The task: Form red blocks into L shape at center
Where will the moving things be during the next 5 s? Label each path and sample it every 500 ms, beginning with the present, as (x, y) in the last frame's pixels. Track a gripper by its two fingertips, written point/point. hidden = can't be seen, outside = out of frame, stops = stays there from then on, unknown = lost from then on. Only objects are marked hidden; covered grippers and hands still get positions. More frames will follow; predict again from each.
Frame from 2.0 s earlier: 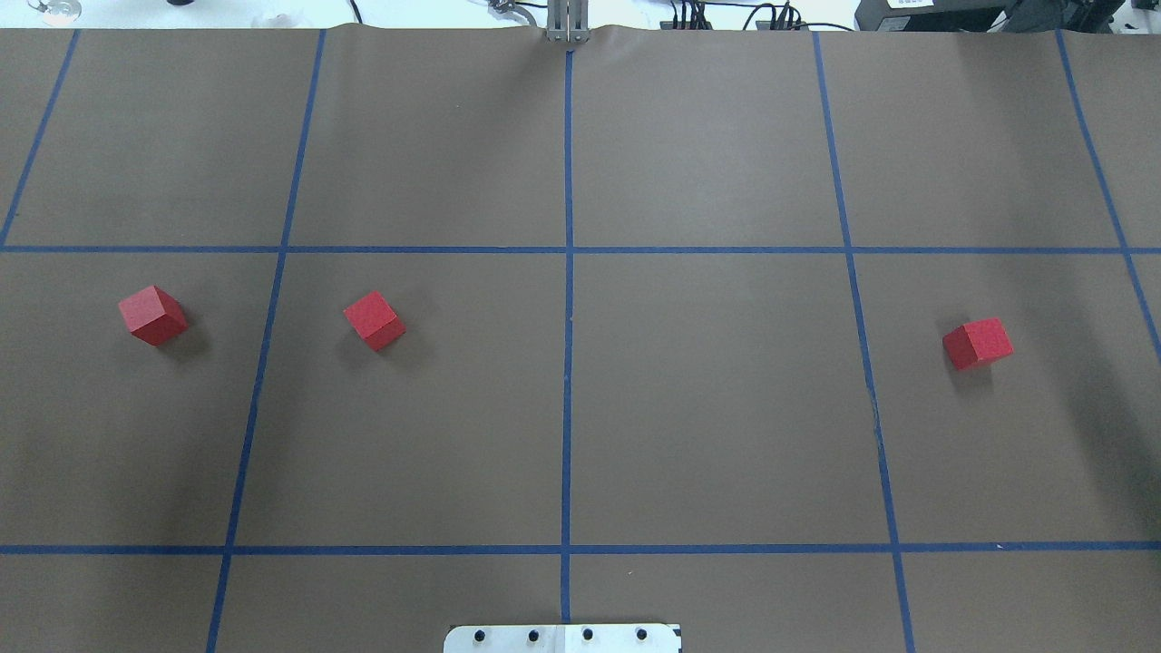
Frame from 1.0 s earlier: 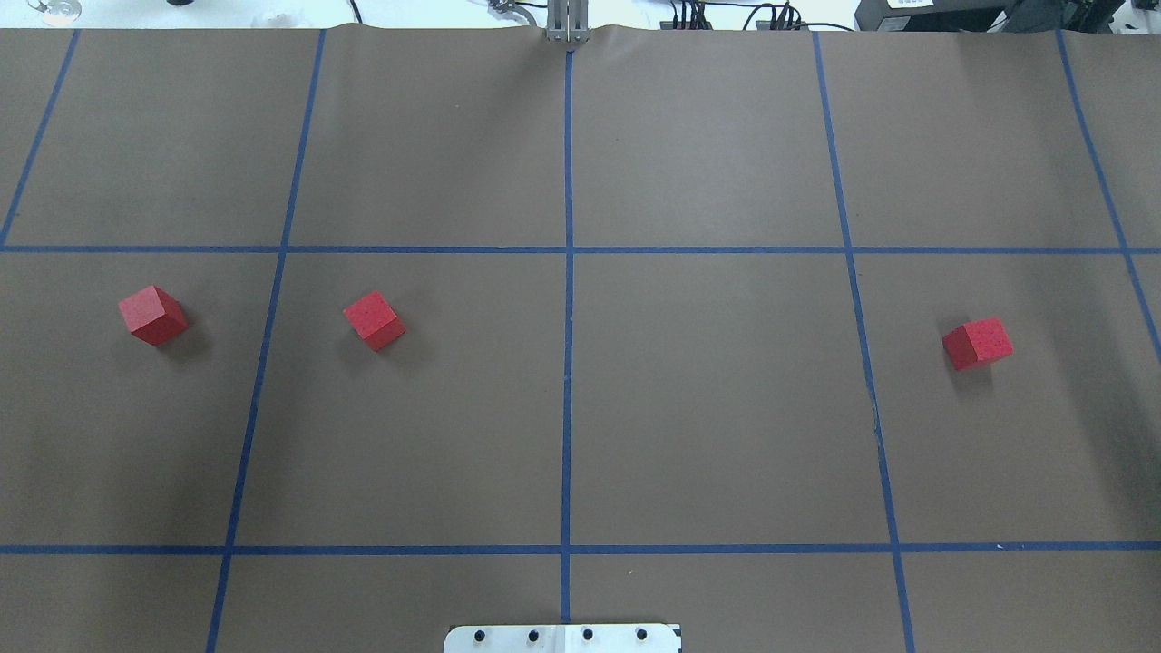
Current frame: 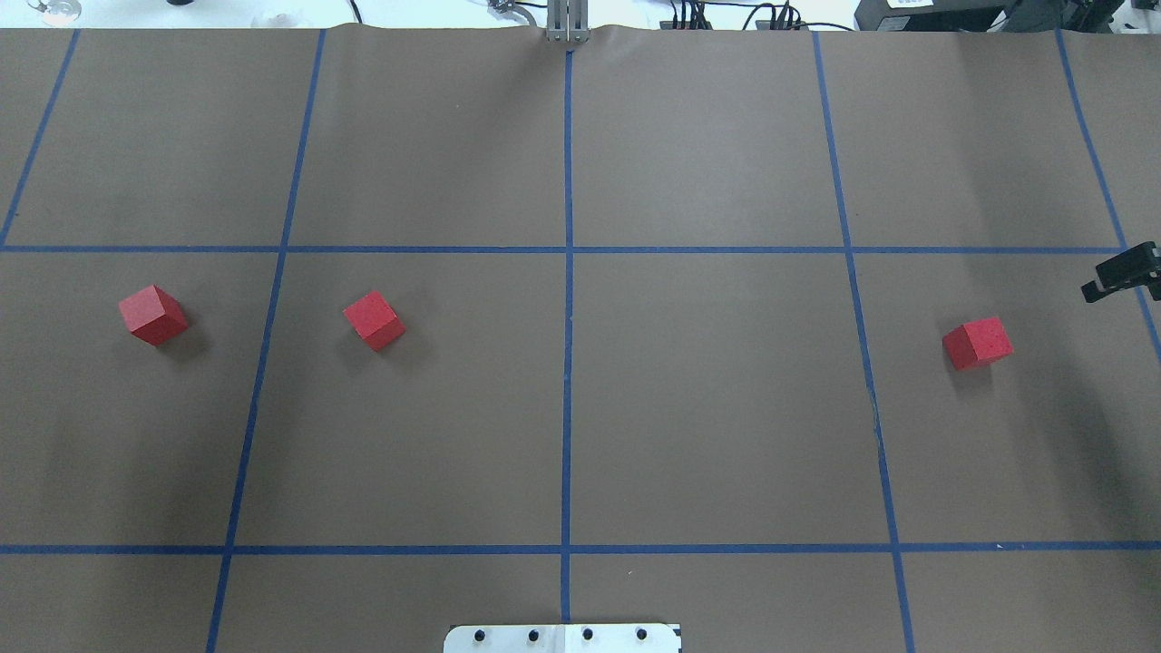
red cube: (978, 343) (978, 343) (978, 344) (978, 345) (934, 327) (836, 318) (660, 322) (577, 327) (564, 339) stops
robot's right gripper: (1053, 308)/(1113, 303) (993, 328)/(1051, 320) (962, 339)/(1021, 332) (955, 348)/(1009, 339) (954, 342)/(989, 338) (832, 315)/(868, 318) (635, 319)/(674, 326) (550, 323)/(589, 330) (548, 337)/(587, 343) (551, 343)/(589, 348) (551, 347)/(589, 351)

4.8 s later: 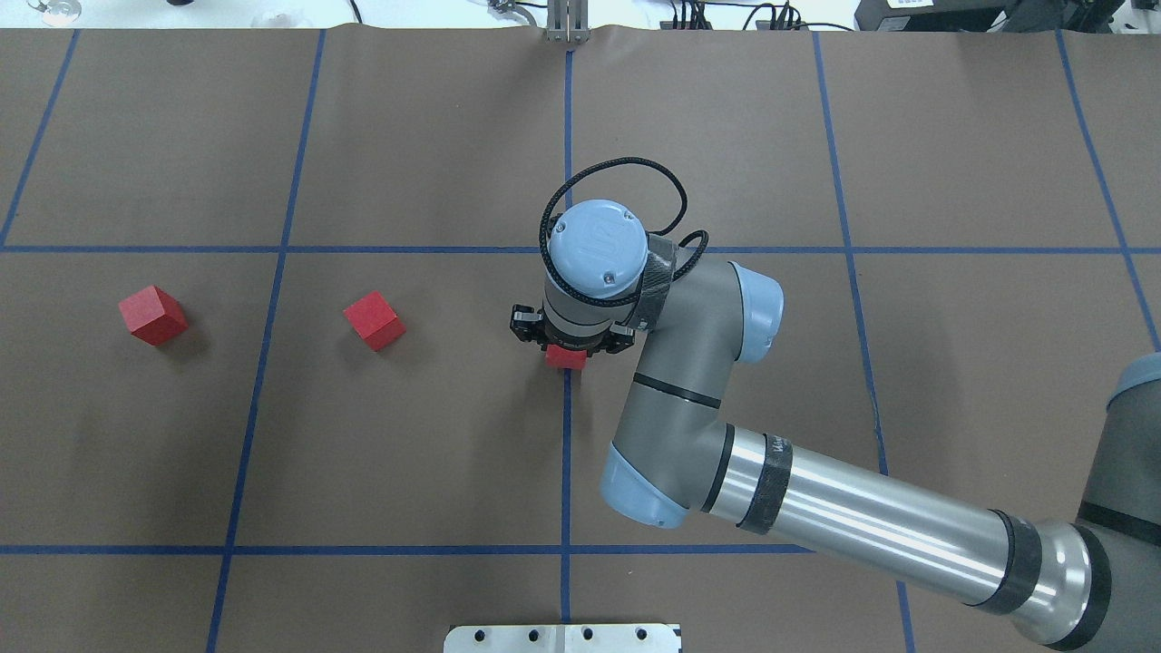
robot's left gripper: outside outside outside outside outside/(51, 227) (197, 277)/(268, 256) (292, 328)/(356, 286) (318, 320)/(377, 275) (327, 338)/(385, 293) (332, 344)/(388, 303) (335, 342)/(392, 303)
robot's right gripper: (551, 345)/(590, 350) (551, 349)/(590, 353) (546, 349)/(598, 354) (540, 332)/(609, 339) (654, 295)/(725, 308) (774, 275)/(844, 282) (828, 269)/(898, 275) (859, 271)/(929, 277) (880, 263)/(950, 270) stops

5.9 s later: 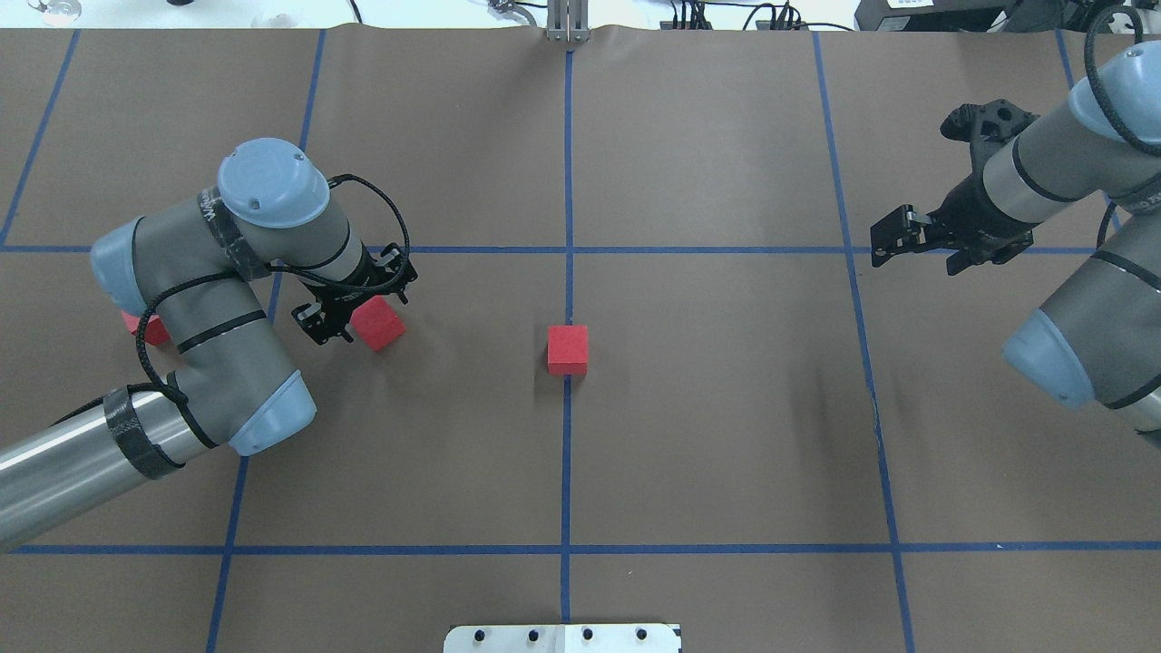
red cube: (375, 321) (382, 306) (446, 262) (544, 256) (554, 267) (567, 284) (572, 300) (573, 306) stops
robot's left gripper: (349, 335)/(402, 299) (369, 306)/(402, 284) (444, 255)/(483, 242) (521, 243)/(560, 243) (536, 258)/(573, 263) (548, 271)/(586, 274) (558, 295)/(596, 296) (556, 299)/(594, 300) (554, 303)/(592, 304) stops

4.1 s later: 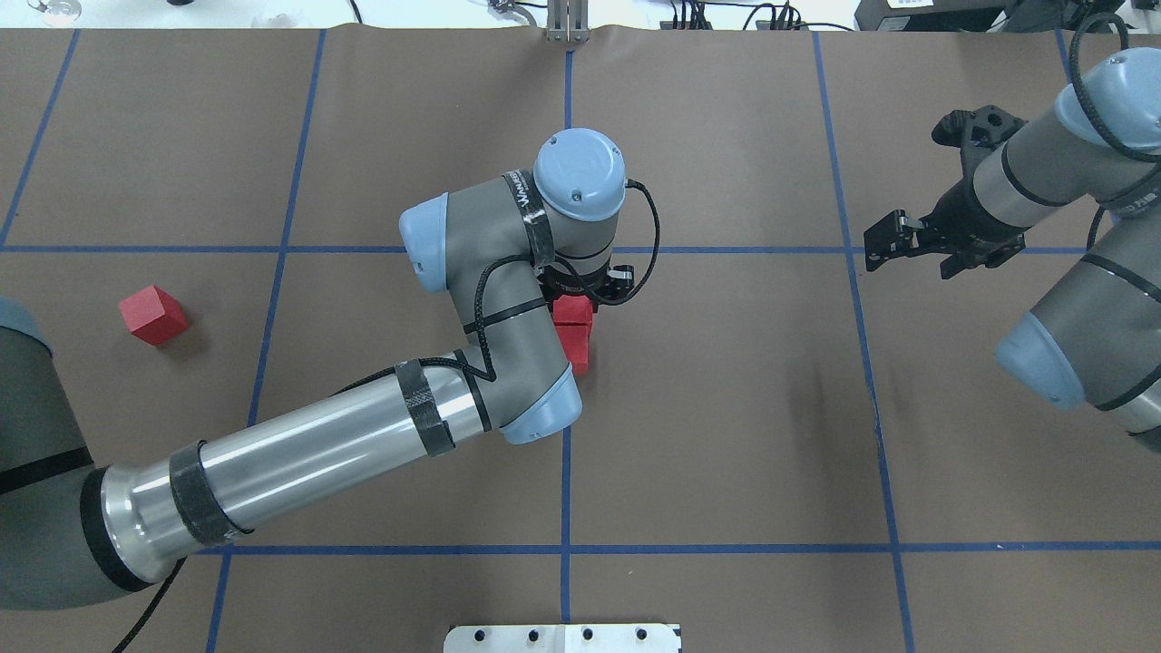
robot's left gripper: (554, 304)/(592, 305) (553, 305)/(591, 306) (553, 313)/(591, 314) (552, 315)/(590, 316) (552, 315)/(590, 315) (552, 315)/(590, 316) (541, 313)/(597, 314) (543, 299)/(610, 300) (455, 290)/(526, 290) (245, 294)/(316, 297) (125, 308)/(199, 291)

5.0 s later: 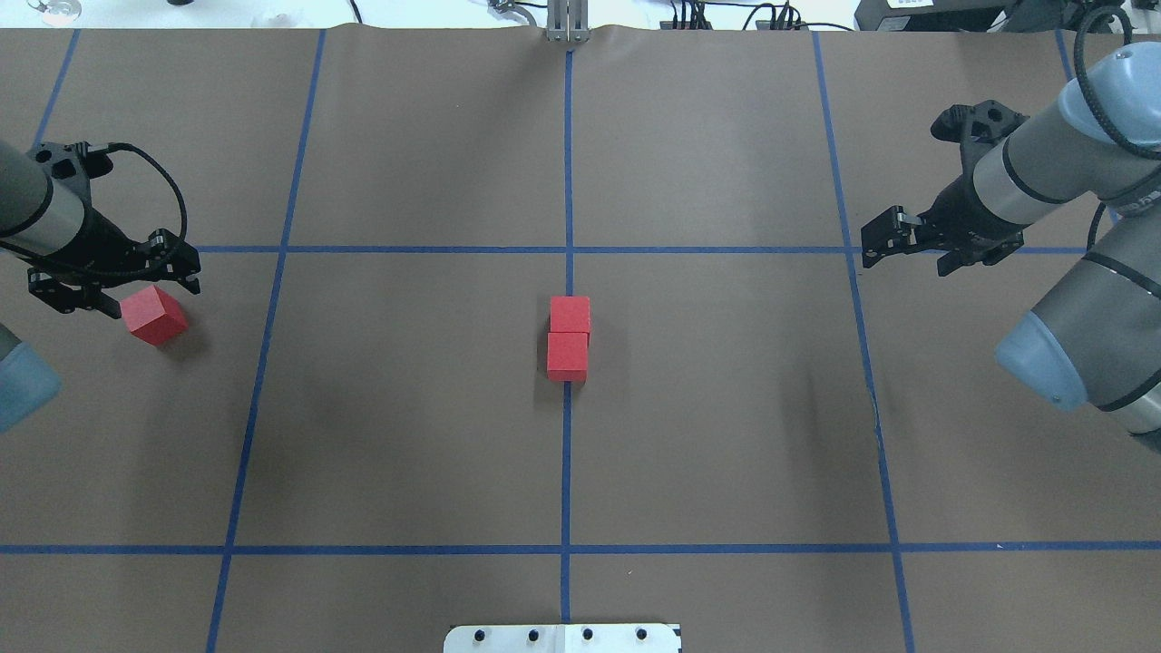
red cube: (154, 316) (154, 316) (154, 316) (155, 316) (157, 303) (220, 258) (323, 260) (428, 291) (478, 298) (503, 294) (519, 292)
robot's left gripper: (123, 309)/(197, 290) (113, 317)/(184, 290) (106, 324)/(174, 298) (111, 326)/(175, 302) (131, 308)/(171, 292) (170, 254)/(206, 236) (283, 265)/(311, 236) (405, 298)/(428, 266) (465, 321)/(481, 288) (492, 308)/(500, 274) (508, 307)/(513, 273)

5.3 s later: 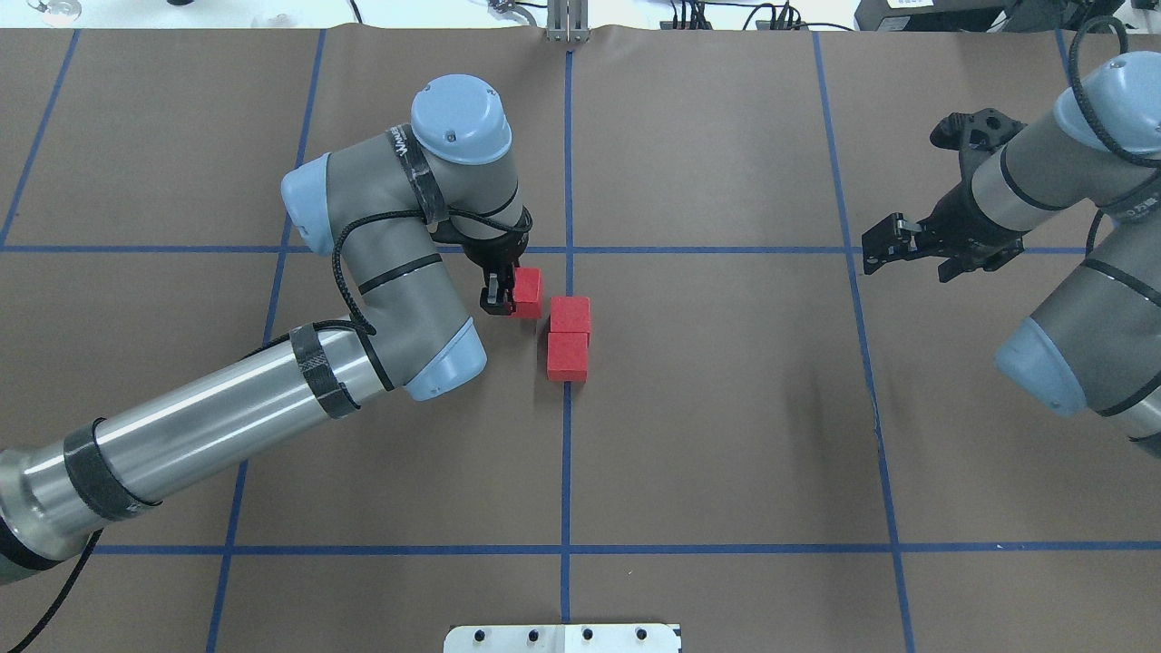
red cube: (521, 292) (519, 296) (521, 296) (523, 301) (520, 311) (517, 323) (521, 326) (525, 324) stops
robot's left gripper: (508, 308)/(513, 274) (507, 310)/(510, 276) (509, 311)/(511, 277) (512, 317)/(513, 283) (505, 326)/(507, 292) (505, 338)/(507, 303) (510, 342)/(511, 307) (513, 340)/(514, 306) stops

